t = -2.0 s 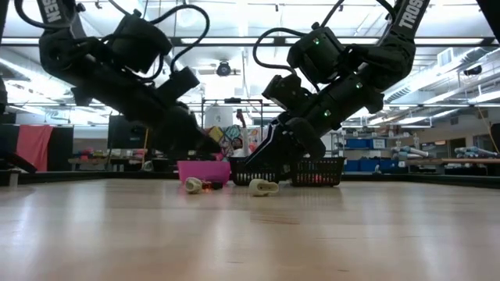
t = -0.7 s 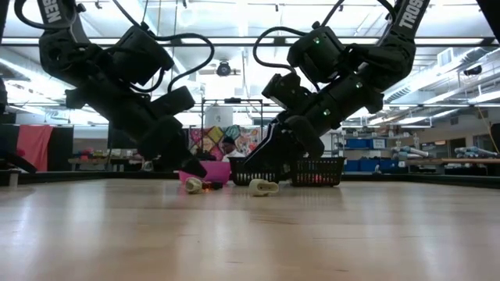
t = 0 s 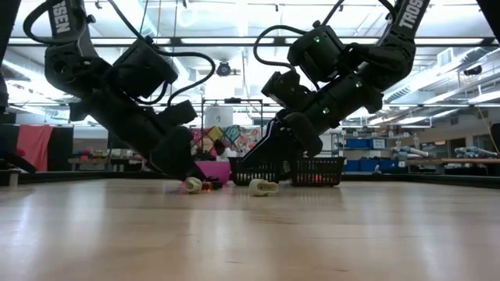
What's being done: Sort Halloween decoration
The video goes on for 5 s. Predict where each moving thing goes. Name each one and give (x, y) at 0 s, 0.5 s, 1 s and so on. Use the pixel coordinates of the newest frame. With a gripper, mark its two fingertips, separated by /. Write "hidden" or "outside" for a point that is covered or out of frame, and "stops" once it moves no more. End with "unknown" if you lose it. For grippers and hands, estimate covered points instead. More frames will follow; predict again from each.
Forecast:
black toy spider: (205, 185) (205, 185) (206, 181) (211, 169) (206, 148) (200, 146) (200, 157) stops
robot's left gripper: (202, 184)/(207, 186) (203, 185)/(205, 186) (206, 184)/(207, 184) (210, 173)/(210, 173) (208, 141)/(208, 141) (200, 145)/(204, 145) (216, 144)/(218, 145) (207, 164)/(206, 164) (201, 185)/(199, 187) (206, 192)/(205, 194) (205, 186)/(205, 187)
robot's right gripper: (245, 164)/(244, 161) (245, 164)/(244, 161) (246, 165)/(245, 162) (247, 168)/(247, 164) (247, 167)/(246, 164) (245, 164)/(245, 161) (250, 171)/(248, 167) (249, 170)/(248, 166) (249, 170)/(248, 166) (249, 170)/(248, 166) (250, 155)/(250, 152)

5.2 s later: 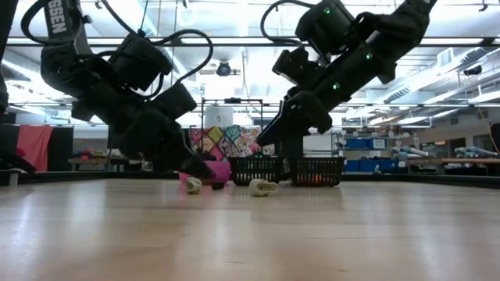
small orange pumpkin: (209, 175) (250, 137) (277, 129) hidden hidden hidden hidden hidden hidden hidden hidden
robot's left gripper: (211, 176)/(210, 176) (253, 137)/(253, 137) (279, 129)/(280, 129) (306, 153)/(308, 153) (304, 151)/(310, 153) (283, 121)/(285, 124) (223, 157)/(219, 158) (225, 181)/(221, 185) (225, 189)/(222, 194) (223, 191)/(223, 192) (226, 164)/(226, 164)
robot's right gripper: (260, 144)/(260, 140) (286, 147)/(290, 140) (314, 118)/(320, 110) (323, 118)/(329, 110) (323, 118)/(329, 110) (317, 123)/(322, 115) (292, 116)/(296, 112) (286, 117)/(289, 113) stops

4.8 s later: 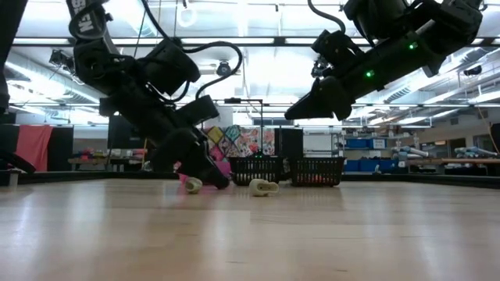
small black decoration: (219, 184) (215, 175) (211, 166) (207, 157) (209, 158) hidden hidden (209, 158) (209, 158) (209, 158) hidden
robot's left gripper: (223, 187)/(223, 187) (220, 135)/(220, 135) (204, 154)/(204, 154) (203, 159)/(203, 159) (206, 154)/(211, 156) (219, 150)/(216, 155) (211, 155)/(199, 152) (208, 190)/(194, 192) (197, 197)/(189, 198) (199, 189)/(197, 189) (209, 169)/(207, 169)

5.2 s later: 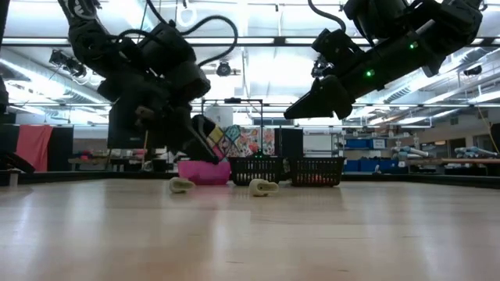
white toy skull: (182, 185) (182, 185) (182, 185) (189, 178) (196, 171) (237, 144) (255, 148) hidden hidden hidden hidden
black slotted basket: (256, 171) (256, 171) (256, 171) (256, 171) (256, 171) (256, 171) (256, 168) (256, 160) (258, 166) (259, 170) (258, 171)
robot's left gripper: (212, 161)/(211, 161) (198, 167)/(188, 165) (191, 180)/(179, 181) (190, 189)/(181, 190) (195, 180)/(193, 180) (241, 145)/(242, 146) (250, 149)/(251, 149) (256, 171)/(257, 172) (254, 171)/(255, 173) (254, 161)/(257, 164) (265, 137)/(266, 140)

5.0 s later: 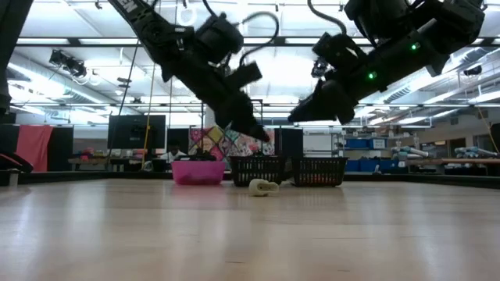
white toy skull: (263, 187) (263, 187) (264, 187) (265, 187) (264, 177) (260, 153) (259, 141) (256, 147) hidden hidden hidden
robot's left gripper: (265, 137)/(266, 140) (262, 153)/(256, 154) (273, 183)/(264, 184) (268, 197)/(263, 200) (263, 193)/(260, 195) (264, 150)/(264, 153) (261, 141)/(262, 144) (256, 148)/(257, 150) (256, 129)/(257, 132) (224, 116)/(224, 119) (190, 104)/(191, 105)
robot's right gripper: (289, 119)/(292, 114) (299, 122)/(303, 115) (295, 120)/(299, 114) (294, 121)/(298, 115) (294, 121)/(298, 115) (294, 121)/(298, 115) (294, 120)/(298, 114) (293, 118)/(297, 113) (290, 113)/(294, 109) (310, 101)/(315, 99) (333, 96)/(337, 97)

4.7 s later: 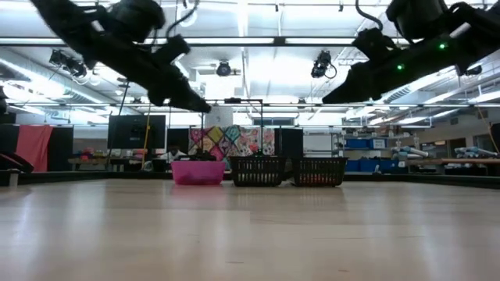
robot's left gripper: (210, 109)/(211, 112) (181, 98)/(183, 98) (180, 83)/(182, 83) (173, 83)/(175, 83) (160, 78)/(162, 77) (146, 74)/(149, 72) (144, 85)/(147, 84) (145, 80)/(147, 78) (144, 70)/(147, 67) stops
robot's right gripper: (321, 101)/(326, 100) (339, 90)/(344, 92) (344, 65)/(349, 69) (356, 61)/(361, 64) (374, 58)/(378, 61) (378, 80)/(383, 84) (377, 92)/(381, 97) stops

